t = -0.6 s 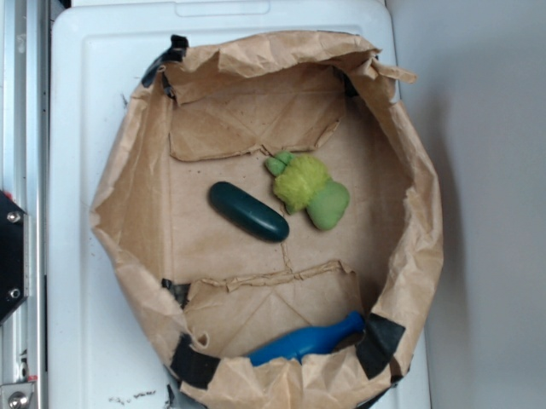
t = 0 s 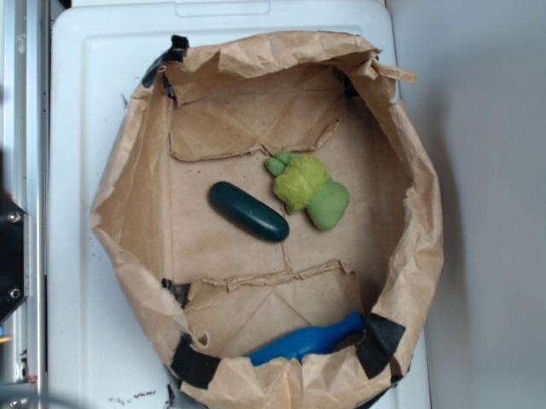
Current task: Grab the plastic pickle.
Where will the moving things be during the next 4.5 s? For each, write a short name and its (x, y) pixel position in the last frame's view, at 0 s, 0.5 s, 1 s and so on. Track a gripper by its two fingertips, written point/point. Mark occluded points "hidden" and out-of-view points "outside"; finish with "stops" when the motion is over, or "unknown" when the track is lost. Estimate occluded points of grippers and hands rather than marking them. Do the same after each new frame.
dark green plastic pickle: (249, 211) hidden hidden hidden hidden hidden hidden hidden hidden (241, 169)
blue plastic bottle: (296, 346) (296, 346) (296, 346) (296, 346) (296, 346) (296, 346) (291, 339) (280, 327) (282, 333) (297, 356)
black robot gripper: outside outside (260, 153)/(226, 234) (267, 168)/(237, 239) (270, 176)/(243, 237) (263, 180)/(238, 235) (257, 187)/(237, 230) (254, 195)/(242, 223) (251, 187)/(237, 217) (249, 152)/(233, 186)

